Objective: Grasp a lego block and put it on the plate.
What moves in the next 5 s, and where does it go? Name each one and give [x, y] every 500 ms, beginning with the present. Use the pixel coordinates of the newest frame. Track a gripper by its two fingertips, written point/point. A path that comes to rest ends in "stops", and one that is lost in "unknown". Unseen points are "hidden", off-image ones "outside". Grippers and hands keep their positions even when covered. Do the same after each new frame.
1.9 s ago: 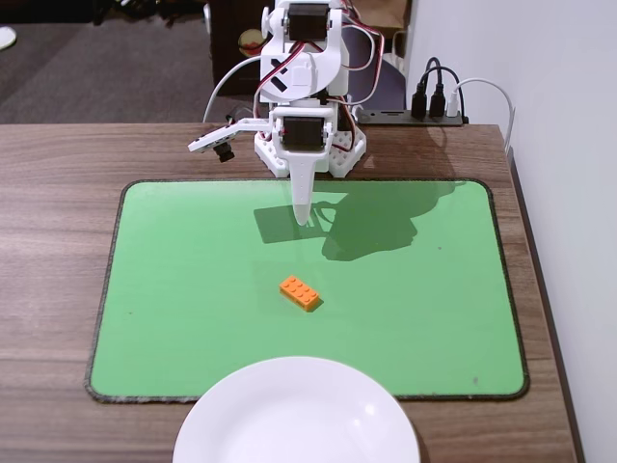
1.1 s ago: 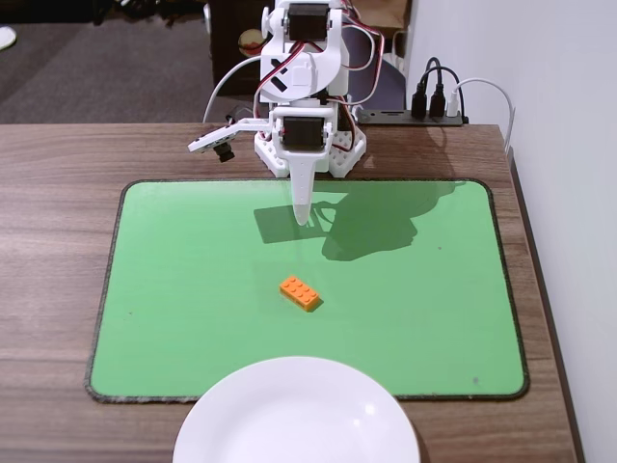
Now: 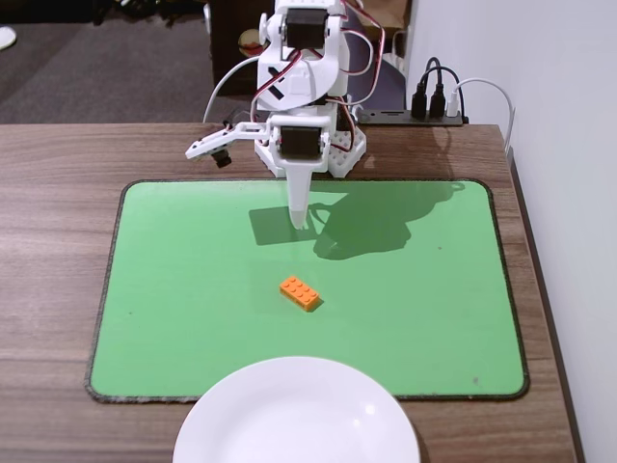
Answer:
gripper: [299, 227]/[299, 227] [287, 230]/[287, 230] [270, 228]/[270, 228] [257, 236]/[257, 237] [254, 246]/[254, 247] [242, 251]/[242, 251] [264, 244]/[264, 244] [271, 237]/[271, 236] [266, 244]/[270, 242] [251, 250]/[304, 222] [259, 266]/[311, 236]

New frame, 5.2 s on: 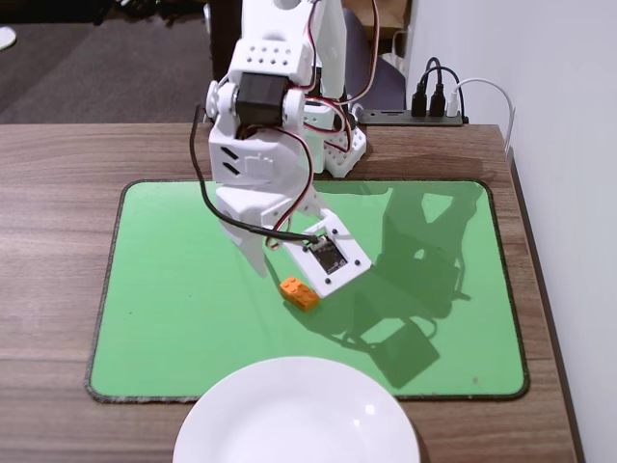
orange lego block: [299, 293] [299, 293] [300, 293] [298, 294] [297, 295] [296, 297] [294, 298] [292, 302] [298, 322] [311, 356] [316, 384]
gripper: [264, 275]/[315, 245] [273, 293]/[325, 265] [282, 299]/[331, 273] [283, 302]/[327, 279] [283, 306]/[318, 287] [280, 306]/[292, 300] [280, 306]/[290, 301] [278, 309]/[289, 305] [285, 316]/[298, 313] [301, 359]/[315, 358] [309, 392]/[322, 390]

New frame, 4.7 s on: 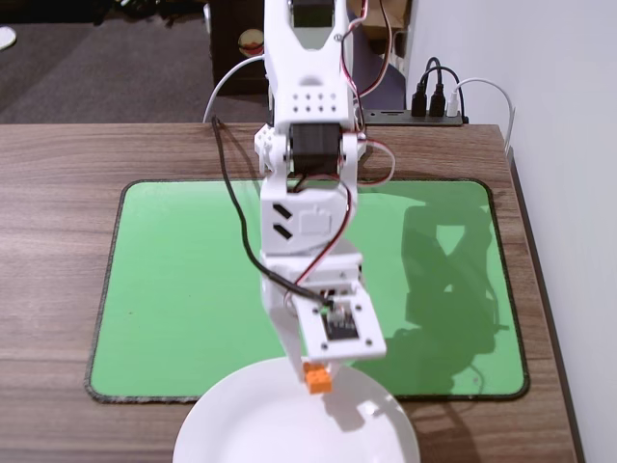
orange lego block: [316, 377] [316, 389] [311, 423] stops
gripper: [307, 381]/[321, 380] [308, 393]/[321, 392] [301, 394]/[336, 392] [298, 376]/[331, 375] [300, 321]/[300, 321] [304, 270]/[304, 270] [301, 236]/[301, 236] [304, 222]/[304, 222] stops

